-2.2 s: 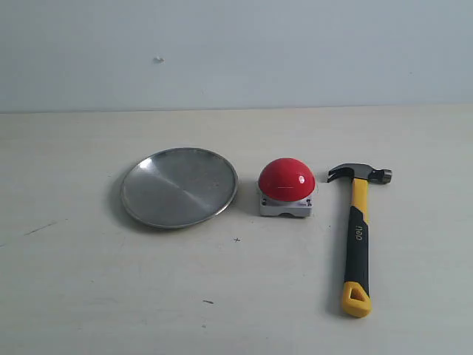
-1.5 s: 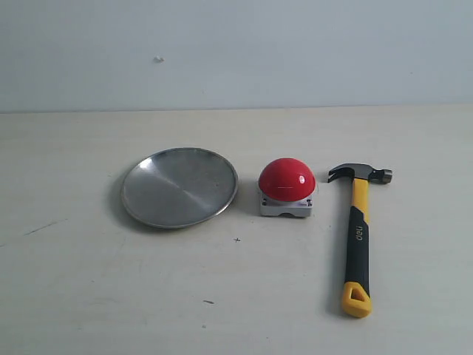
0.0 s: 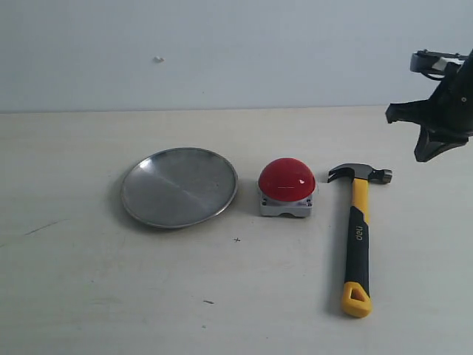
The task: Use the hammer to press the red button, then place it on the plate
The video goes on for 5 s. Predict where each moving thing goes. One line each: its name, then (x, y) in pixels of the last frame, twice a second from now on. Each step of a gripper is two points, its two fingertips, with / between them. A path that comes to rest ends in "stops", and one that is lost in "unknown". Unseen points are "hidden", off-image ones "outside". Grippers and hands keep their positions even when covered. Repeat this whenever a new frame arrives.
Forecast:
yellow and black claw hammer: (358, 237) (358, 237) (358, 237) (358, 237) (358, 237) (358, 237) (359, 233) (365, 196) (401, 112) (411, 74) (412, 50)
robot's right gripper: (416, 160)/(416, 160) (398, 167)/(398, 167) (356, 171)/(373, 175) (337, 177)/(378, 190) (336, 178)/(377, 192) (342, 180)/(382, 192) (346, 203)/(374, 211) (346, 167)/(365, 172) (374, 65)/(396, 69) (379, 31)/(402, 34) (371, 3)/(393, 10)

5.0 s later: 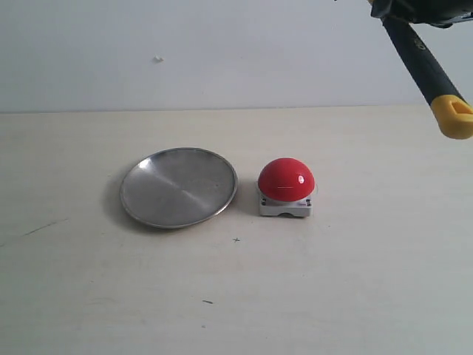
yellow and black claw hammer: (412, 50) (342, 41) (333, 55) (335, 63) (337, 71) (334, 81) (326, 95) (321, 104) (311, 108) (284, 107) (258, 101)
robot's left gripper: outside (53, 94)/(52, 94) (315, 107)/(323, 102) (307, 74)/(330, 35) (326, 92)/(355, 53) (332, 101)/(359, 66) (331, 101)/(352, 76) (346, 119)/(359, 107) (341, 124)/(355, 114) (297, 131)/(309, 123) (255, 119)/(269, 117)
robot's right gripper: (371, 3)/(393, 10) outside outside outside (283, 2)/(306, 8) (282, 6)/(305, 12) outside/(311, 1) (284, 16)/(308, 21) (282, 27)/(306, 30) outside/(328, 0) (436, 23)/(437, 23)

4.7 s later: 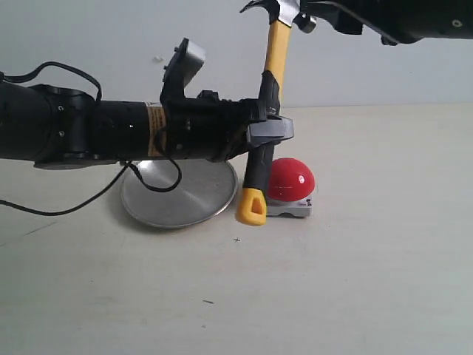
yellow and black claw hammer: (268, 106) (251, 98) (248, 102) (247, 104) (242, 106) (230, 108) (221, 143) (225, 164) (222, 180) (231, 186) (197, 109)
robot's left gripper: (282, 133)/(295, 128) (254, 121)/(269, 120) (250, 123)/(264, 123) (250, 125)/(264, 126) (244, 127)/(258, 129) (231, 127)/(246, 129) (222, 158)/(236, 162) (223, 180)/(240, 187) (217, 177)/(234, 183) (229, 196)/(245, 203) (187, 118)/(203, 118)
robot's right gripper: outside outside outside outside (470, 253)/(470, 253) outside outside stops

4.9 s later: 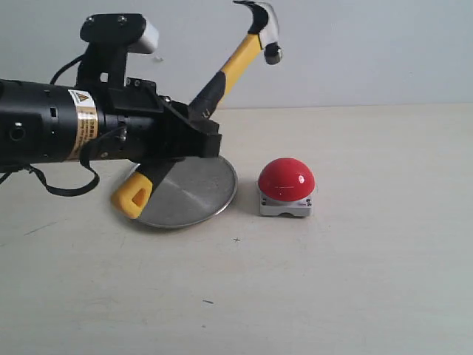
yellow and black claw hammer: (203, 106) (171, 120) (164, 153) (158, 180) (158, 178) (172, 182) (177, 183) (183, 185) stops
robot's left gripper: (197, 124)/(215, 127) (180, 141)/(192, 137) (172, 177)/(184, 172) (165, 194)/(177, 188) (170, 190)/(181, 184) (180, 199)/(190, 192) (179, 199)/(191, 192) (177, 193)/(195, 182) (156, 182)/(162, 178) (70, 148)/(70, 148) outside

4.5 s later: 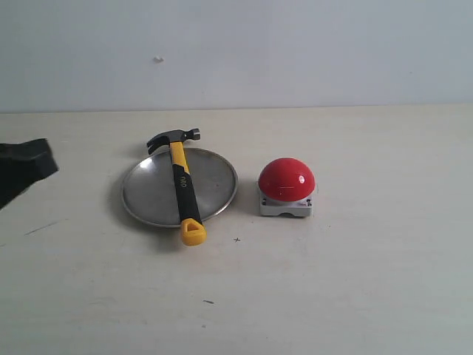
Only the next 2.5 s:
robot's left gripper: (47, 149)/(47, 149) outside outside outside stops

